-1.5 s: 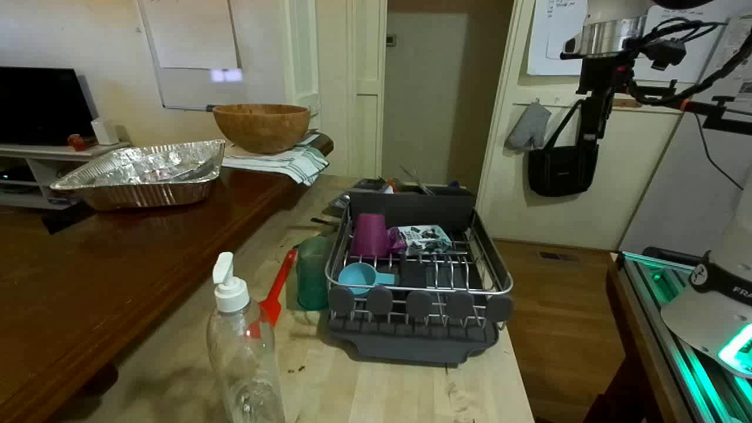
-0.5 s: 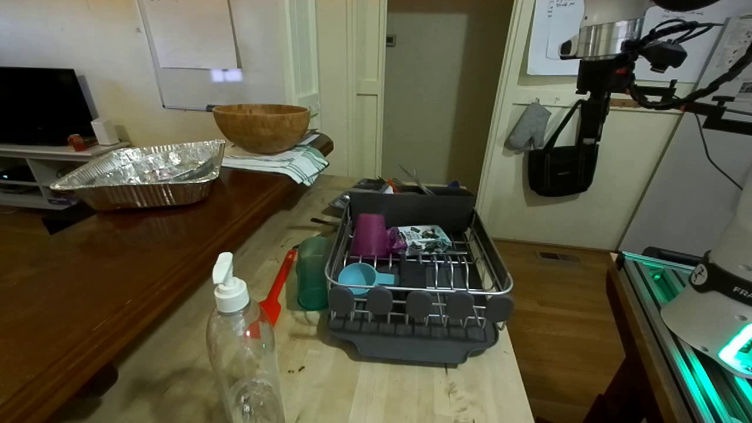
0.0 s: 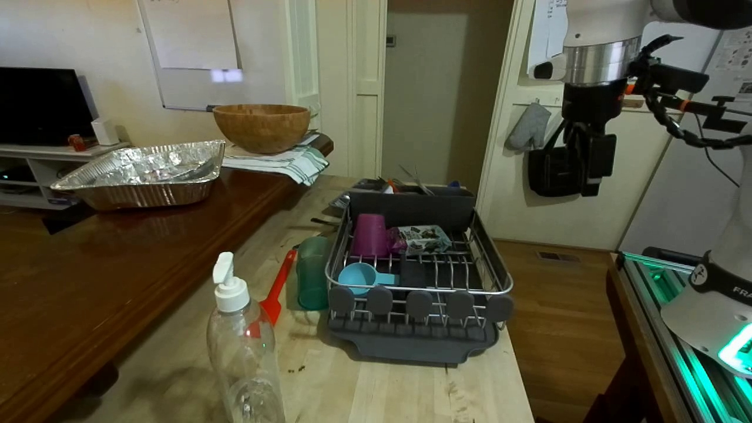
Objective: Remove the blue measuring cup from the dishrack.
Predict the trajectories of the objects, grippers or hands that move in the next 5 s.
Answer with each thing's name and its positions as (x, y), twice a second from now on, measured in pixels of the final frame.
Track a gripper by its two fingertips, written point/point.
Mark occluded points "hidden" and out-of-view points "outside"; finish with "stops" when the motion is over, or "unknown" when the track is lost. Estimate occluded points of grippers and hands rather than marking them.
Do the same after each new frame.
gripper: (573, 171)/(588, 194) (547, 188)/(572, 215) (527, 197)/(550, 225) (474, 219)/(481, 249) (453, 224)/(456, 255) (434, 220)/(432, 249) (430, 239)/(424, 269) (417, 253)/(409, 283) (411, 260)/(404, 292) (406, 261)/(399, 287) (401, 259)/(396, 276)

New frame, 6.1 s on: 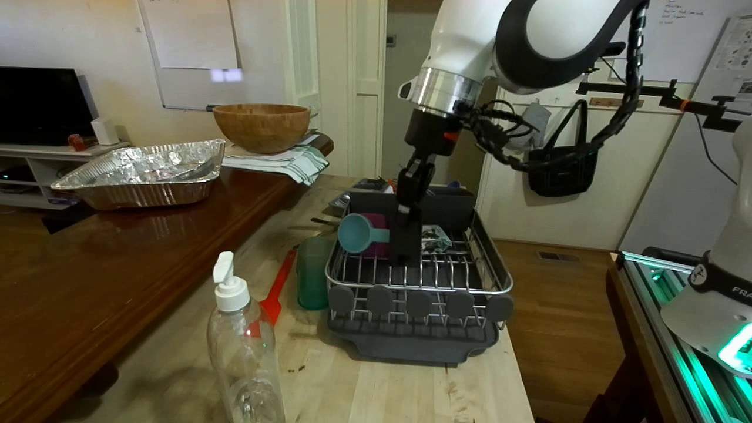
blue measuring cup with black handle block: (378, 237) (378, 205) (377, 172) (378, 182) (390, 194) (434, 218) (468, 205) (467, 208) (486, 253) (499, 326) (476, 359)
gripper: (404, 223)/(401, 225) (422, 171)/(420, 171) (417, 159)/(417, 157) (419, 173)/(420, 171) (428, 187)/(430, 186) (474, 199)/(478, 200) (513, 187)/(522, 187) (512, 189)/(520, 189) (539, 231)/(548, 233) (546, 303)/(556, 308) (515, 353)/(523, 361)

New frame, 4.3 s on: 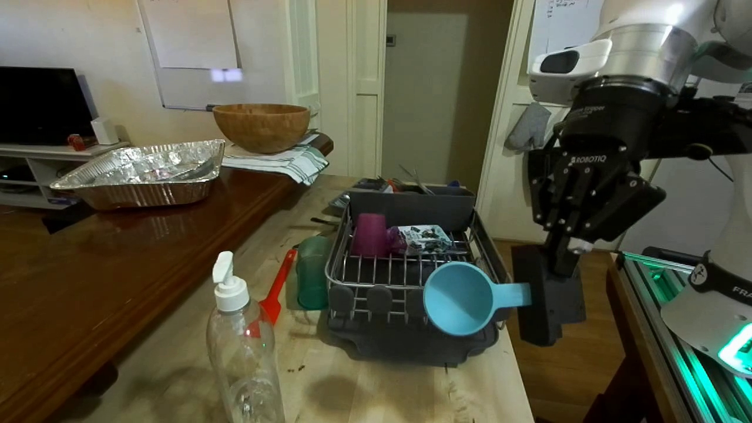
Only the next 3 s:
blue measuring cup with black handle block: (504, 297) (494, 359) (453, 353) (427, 354) (430, 378) (410, 414) (393, 421)
gripper: (549, 270)/(559, 274) (535, 330)/(544, 337) (511, 359)/(520, 368) (464, 335)/(469, 343) (471, 363)/(475, 371) (459, 399)/(464, 410) (438, 410)/(441, 421)

